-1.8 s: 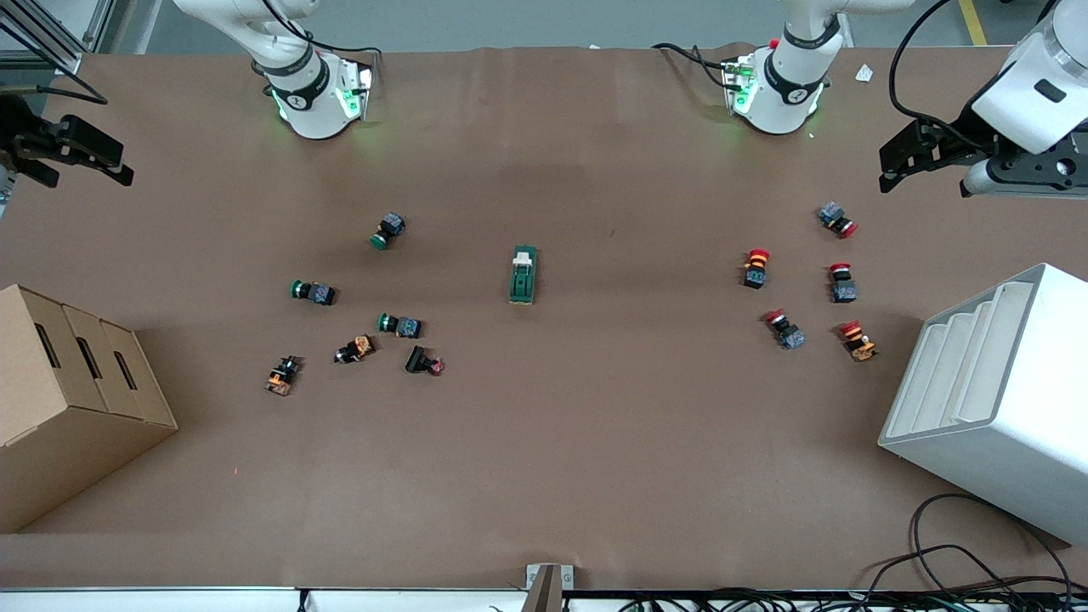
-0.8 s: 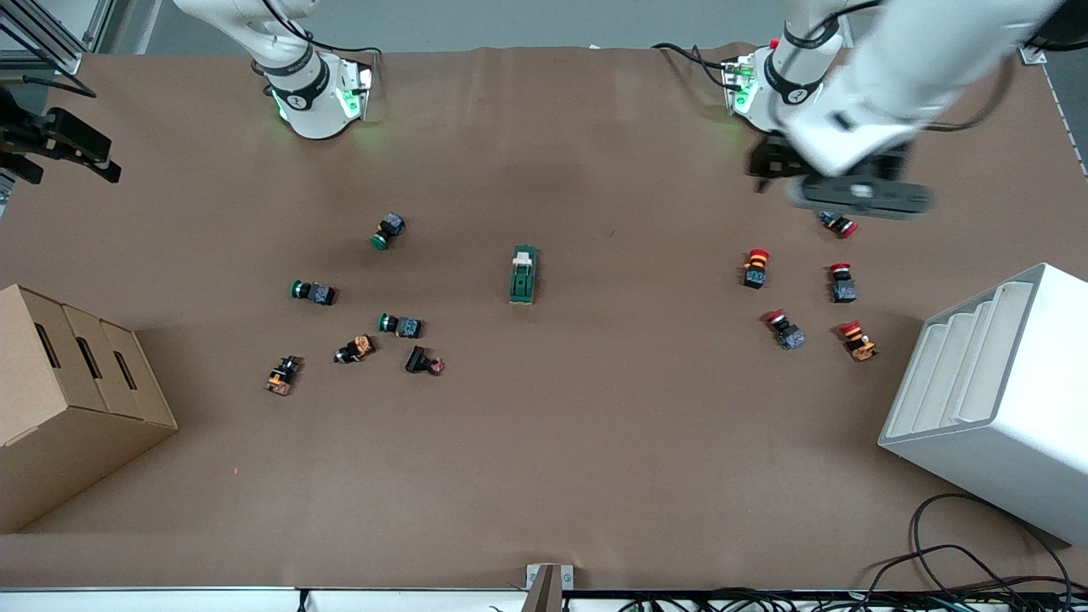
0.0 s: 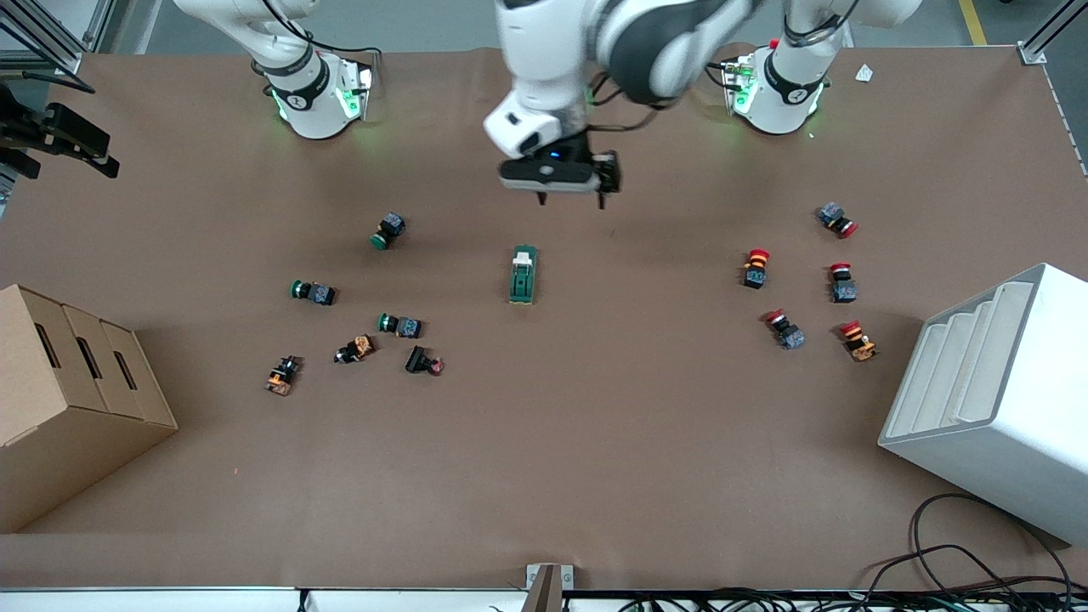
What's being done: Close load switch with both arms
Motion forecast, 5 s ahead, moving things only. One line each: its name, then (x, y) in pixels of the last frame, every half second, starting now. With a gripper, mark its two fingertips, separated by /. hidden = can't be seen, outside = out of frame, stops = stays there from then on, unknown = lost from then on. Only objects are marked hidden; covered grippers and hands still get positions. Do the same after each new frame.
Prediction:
robot's left gripper: (544, 201)/(598, 204) (501, 212)/(543, 205) (497, 233)/(537, 226) (497, 252)/(538, 250) (504, 255)/(544, 254) stops
robot's right gripper: (42, 173)/(116, 172) (69, 194)/(138, 193) (108, 237)/(170, 240) (272, 253)/(318, 273) (411, 252)/(447, 275) (470, 256)/(502, 276) (491, 261)/(521, 281) (505, 258)/(536, 277) (516, 257)/(546, 277) stops

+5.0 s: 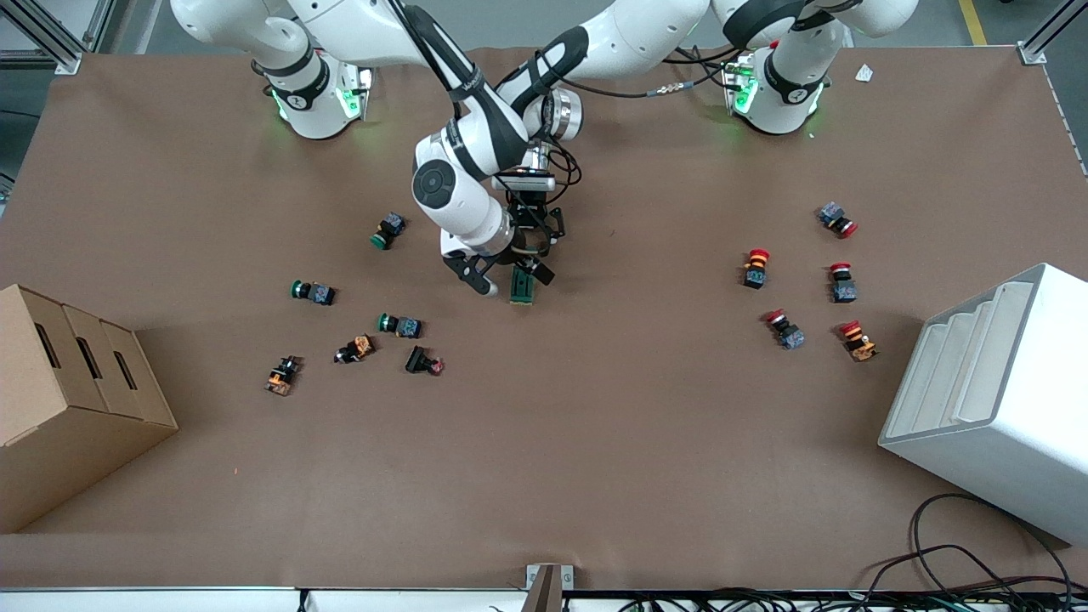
white lever of green load switch: (522, 262) (520, 278) (520, 290) (520, 298) stops
robot's left gripper: (506, 256)/(546, 258) (506, 256)/(546, 258) (506, 256)/(546, 258) (506, 256)/(546, 258) (506, 256)/(546, 258) (510, 260)/(550, 259) (510, 263)/(549, 260) (508, 263)/(548, 260) (505, 259)/(545, 253) (486, 253)/(533, 243) (526, 260)/(584, 251)
robot's right gripper: (518, 257)/(548, 280) (526, 275)/(555, 298) (524, 286)/(553, 310) (519, 297)/(548, 320) (518, 300)/(547, 322) (517, 302)/(546, 324) (516, 309)/(545, 330) (455, 334)/(489, 353) (319, 338)/(362, 346) (189, 316)/(244, 322) (136, 298)/(195, 303)

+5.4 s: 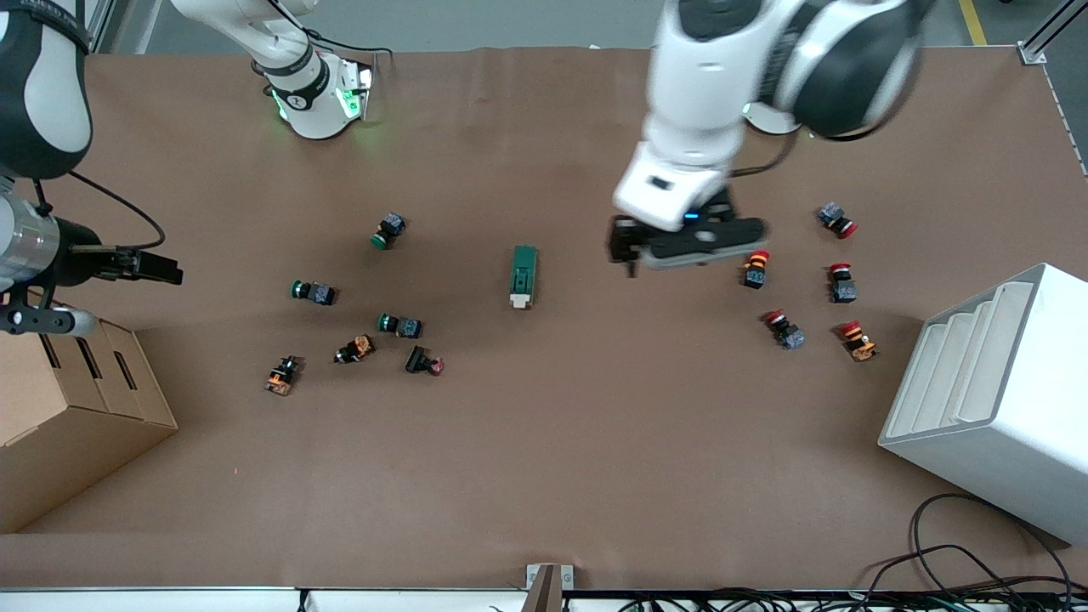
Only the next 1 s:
robot's left gripper: (632, 272)/(697, 261) (789, 266)/(862, 265) (894, 223)/(970, 228)

